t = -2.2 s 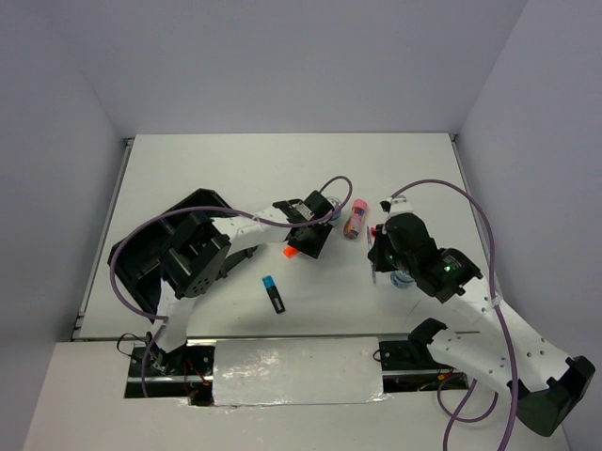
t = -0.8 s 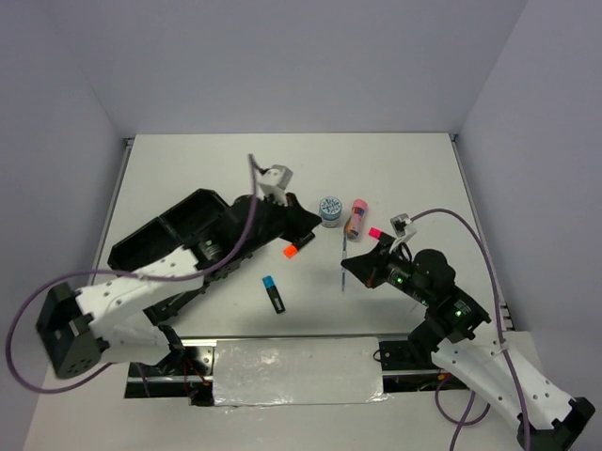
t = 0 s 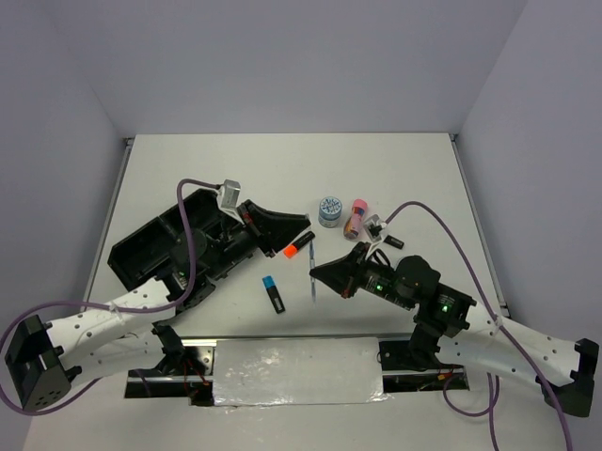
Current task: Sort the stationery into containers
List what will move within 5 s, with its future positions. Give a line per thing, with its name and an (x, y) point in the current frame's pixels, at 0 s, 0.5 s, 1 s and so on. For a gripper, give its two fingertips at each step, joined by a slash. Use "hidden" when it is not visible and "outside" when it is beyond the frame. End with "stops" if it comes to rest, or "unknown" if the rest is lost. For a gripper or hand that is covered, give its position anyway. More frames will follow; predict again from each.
thin blue pen: (312, 270) (311, 269) (311, 267) (312, 264) (307, 253) (306, 250) (306, 253) (305, 255) (302, 257) (294, 245) (285, 238)
robot's left gripper: (307, 218)/(309, 219) (309, 221)/(310, 223) (309, 224)/(310, 225) (311, 227)/(312, 228) (310, 227)/(313, 231) (313, 237)/(314, 238) (316, 241)/(317, 244) (294, 208)/(303, 220) (298, 214)/(303, 219) (297, 209)/(297, 209) (281, 203)/(286, 208)
robot's right gripper: (312, 269)/(312, 269) (310, 268)/(310, 268) (311, 267)/(311, 267) (312, 263)/(312, 263) (309, 252)/(309, 252) (306, 250)/(306, 249) (295, 259)/(296, 257) (293, 265)/(294, 262) (291, 264)/(292, 262) (287, 250)/(289, 248) (276, 243)/(278, 240)

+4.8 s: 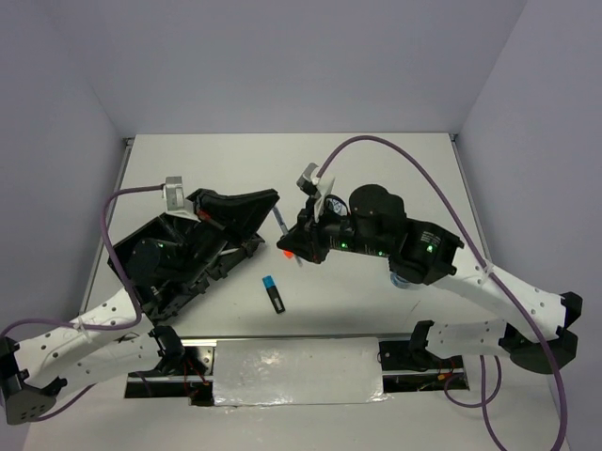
thin blue pen: (286, 234) (284, 242) (248, 221) (227, 242) (226, 244) stops
robot's left gripper: (283, 198)/(283, 198) (293, 221)/(298, 225) (254, 192)/(257, 192) (224, 211)/(227, 212) (214, 214)/(242, 227) (251, 258)/(284, 262) (253, 298)/(282, 296) (271, 296)/(280, 294) (246, 232)/(256, 229) (193, 199)/(202, 195) (187, 204)/(197, 201)
robot's right gripper: (279, 240)/(281, 237) (276, 252)/(277, 249) (297, 248)/(324, 231) (330, 258)/(356, 242) (338, 266)/(364, 251) (341, 265)/(370, 259) (341, 267)/(370, 263) (341, 268)/(370, 263) (342, 268)/(371, 262) (341, 270)/(370, 263) (336, 271)/(364, 263)

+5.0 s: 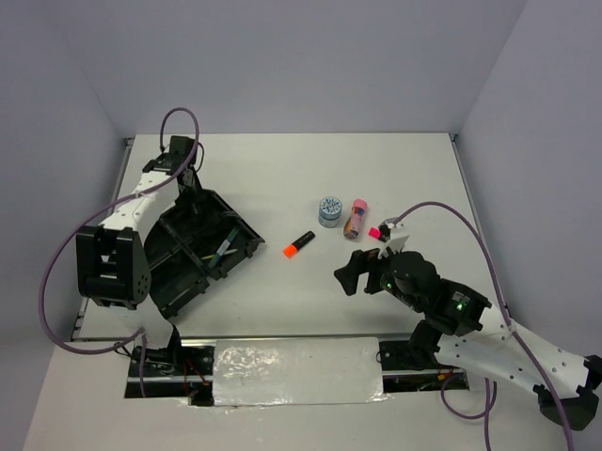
orange-capped highlighter: (299, 244) (299, 244) (299, 244) (299, 244) (299, 244) (287, 222) hidden (199, 208) hidden hidden hidden
robot's left gripper: (187, 204)/(196, 201) (181, 215)/(194, 214) (192, 208)/(219, 208) (289, 230)/(311, 243) (288, 241)/(304, 252) (287, 237)/(295, 243) (205, 180)/(215, 185) (185, 198)/(198, 203) (174, 197)/(206, 205) (171, 234)/(205, 232) (182, 234)/(215, 234)
robot's right gripper: (336, 271)/(365, 263) (336, 272)/(364, 263) (337, 270)/(365, 262) (358, 263)/(387, 258) (359, 268)/(387, 263) (357, 269)/(386, 263) (359, 271)/(387, 263) (354, 273)/(383, 263) (352, 252)/(384, 249) (369, 205)/(400, 212) (376, 231)/(404, 226)

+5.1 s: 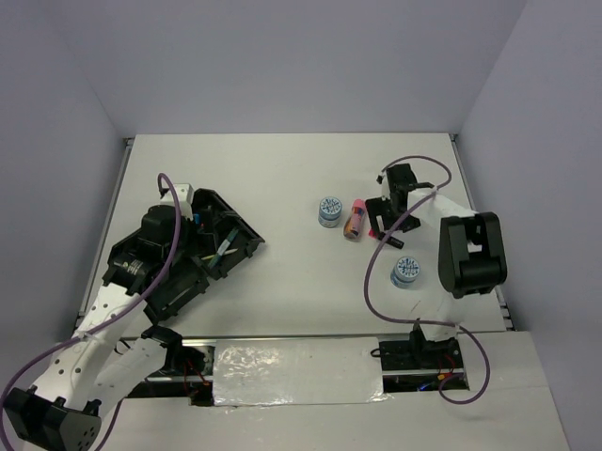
pink-capped highlighter: (387, 238) (390, 239) (388, 217) (309, 220) (283, 234) (265, 217) hidden hidden hidden hidden (200, 218)
robot's left gripper: (183, 234)/(216, 234) (185, 234)/(218, 234) (195, 231)/(226, 234) (280, 244)/(294, 263) (292, 240)/(298, 256) (285, 235)/(291, 241) (179, 217)/(189, 218) (186, 214)/(195, 216) (170, 211)/(201, 216) (260, 167)/(291, 174) (314, 191)/(340, 203)
robot's right gripper: (377, 235)/(404, 230) (384, 236)/(394, 234) (386, 211)/(395, 210) (301, 212)/(308, 210) (279, 226)/(283, 223) (283, 223)/(299, 212) (364, 204)/(391, 200) (357, 224)/(384, 217) (355, 224)/(383, 217) (376, 238)/(408, 239) (382, 252)/(414, 248)

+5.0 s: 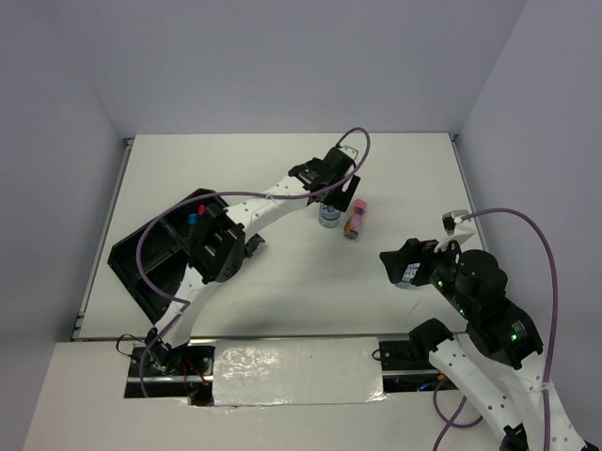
round blue jar: (330, 211) (330, 211) (292, 213) (205, 217) (180, 257) (179, 271) (181, 273) (181, 273) hidden (181, 273) (181, 273)
robot's left gripper: (315, 191)/(340, 203) (318, 201)/(342, 213) (316, 201)/(336, 211) (188, 198)/(215, 191) (151, 260)/(176, 246) (158, 272)/(182, 258) (165, 269)/(189, 255) (162, 260)/(193, 243) (340, 224)/(370, 237) (405, 246)/(427, 270) (403, 256)/(422, 279)
robot's right gripper: (382, 252)/(414, 248) (381, 255)/(412, 249) (380, 255)/(412, 249) (381, 256)/(412, 249) (379, 258)/(410, 250) (378, 259)/(409, 250) (374, 260)/(404, 251) (376, 258)/(406, 250) (448, 244)/(483, 252) (459, 266)/(495, 269) (450, 272)/(486, 272)

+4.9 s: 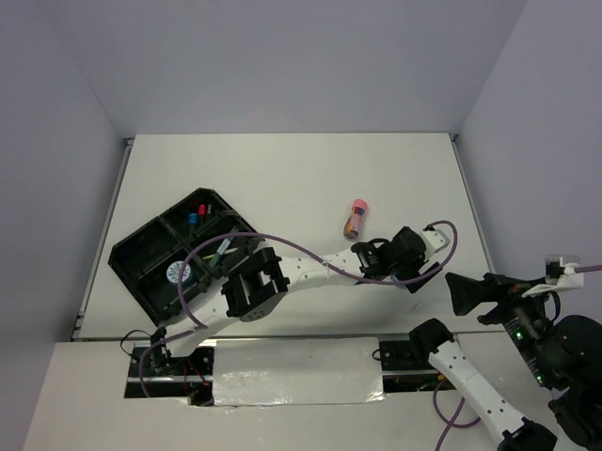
round blue jar: (404, 273) (389, 273) hidden hidden (158, 288) stops
robot's left gripper: (404, 255)/(423, 279) (388, 255)/(403, 274) (160, 226)/(185, 211) (120, 278)/(141, 256) (133, 286)/(151, 265) (137, 284)/(154, 263) (136, 279)/(160, 254) (285, 157)/(318, 157) (332, 211)/(359, 221) (330, 218)/(355, 228) (320, 182)/(347, 194)
robot's right gripper: (450, 271)/(486, 272) (447, 271)/(483, 270) (426, 265)/(460, 261) (404, 265)/(434, 256) (400, 270)/(428, 258) (395, 266)/(422, 254) (390, 264)/(417, 252) (396, 247)/(428, 249) (410, 259)/(443, 263) (407, 263)/(440, 264) (395, 263)/(428, 262)

